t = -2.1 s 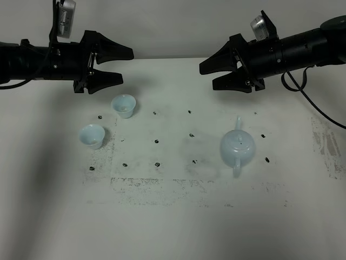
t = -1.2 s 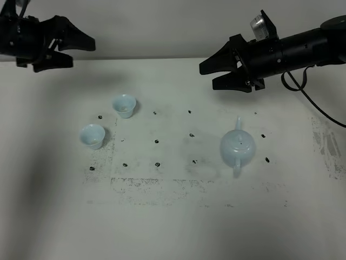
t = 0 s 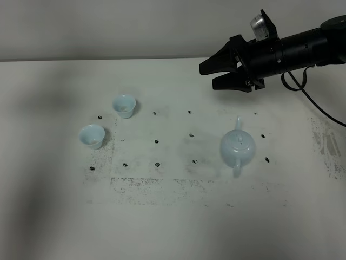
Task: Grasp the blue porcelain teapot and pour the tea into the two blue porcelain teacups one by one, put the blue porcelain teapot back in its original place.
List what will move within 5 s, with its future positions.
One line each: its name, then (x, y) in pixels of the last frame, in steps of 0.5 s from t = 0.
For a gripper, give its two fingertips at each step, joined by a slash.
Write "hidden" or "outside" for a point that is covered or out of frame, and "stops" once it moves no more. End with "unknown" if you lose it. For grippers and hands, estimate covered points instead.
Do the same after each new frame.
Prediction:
right gripper: (213, 84)/(200, 69) (213, 84)/(200, 69) (213, 84)/(200, 69) (213, 80)/(200, 66) (247, 57)/(253, 49) (294, 30)/(326, 29) (293, 128)/(331, 125) (257, 160)/(292, 160) (230, 162)/(264, 163) (218, 168)/(251, 169) (227, 172)/(260, 171)

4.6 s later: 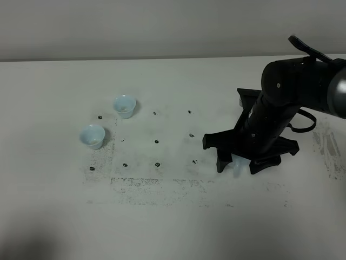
right gripper: (220, 171)/(252, 173) (230, 172)/(263, 171) (237, 173)/(270, 170) (240, 174)/(273, 171) (236, 174)/(269, 170) (231, 173)/(264, 170) (227, 173)/(259, 170) (227, 176)/(259, 172) (231, 176)/(258, 173) (238, 175)/(253, 174) (241, 173)/(249, 172)

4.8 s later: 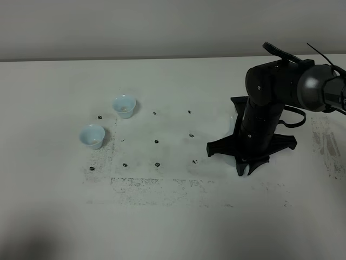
blue porcelain teapot: (238, 147) (237, 145) (236, 144) (235, 133) (227, 119) (199, 98) (183, 93) (170, 92) (158, 92) (154, 87) (152, 88)
right gripper: (241, 175)/(249, 174) (241, 170)/(248, 169) (241, 164)/(248, 163) (243, 149)/(251, 147) (236, 136)/(243, 133) (215, 115)/(220, 112) (201, 106)/(205, 103) (190, 102)/(193, 98) (179, 97)/(181, 93) (175, 92)/(177, 87) (173, 91)/(174, 86)

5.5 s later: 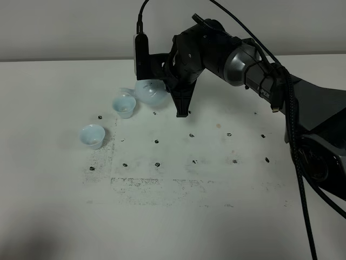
blue porcelain teapot: (150, 89) (154, 89) (150, 85) (149, 82) (151, 79) (150, 78) stops
right gripper: (171, 89)/(172, 85) (174, 87)/(174, 83) (170, 82)/(169, 78) (168, 78)/(167, 73) (170, 75)/(169, 70) (169, 72)/(167, 68) (167, 70)/(165, 65) stops

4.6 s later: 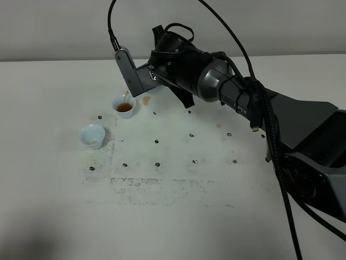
blue porcelain teapot: (151, 76) (150, 76) (150, 75) (149, 75) (147, 76) (152, 81) (158, 86) (162, 92) (162, 103) (160, 94) (164, 107)
right gripper: (168, 69)/(167, 65) (167, 69)/(166, 65) (167, 69)/(165, 65) (166, 69)/(164, 65) (164, 70)/(162, 65) (172, 83)/(172, 79) (178, 95)/(181, 91) (180, 104)/(184, 100) (181, 115)/(184, 111) (181, 106)/(185, 102) (187, 120)/(191, 115)

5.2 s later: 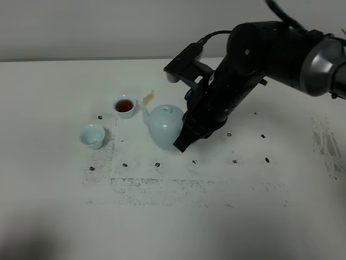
blue porcelain teapot: (166, 126) (134, 136) (127, 125) (126, 121) (124, 119) (121, 116) (119, 112) (118, 112) (118, 118) (115, 118) (111, 119)
right gripper: (190, 138)/(194, 134) (157, 146)/(160, 142) (149, 132)/(151, 127) (147, 124)/(148, 120) (145, 120)/(145, 115) (142, 115)/(141, 111) (139, 111)/(138, 106) (137, 109)/(136, 105) (137, 113)/(135, 109) (132, 113)/(131, 109) (128, 113)/(126, 109)

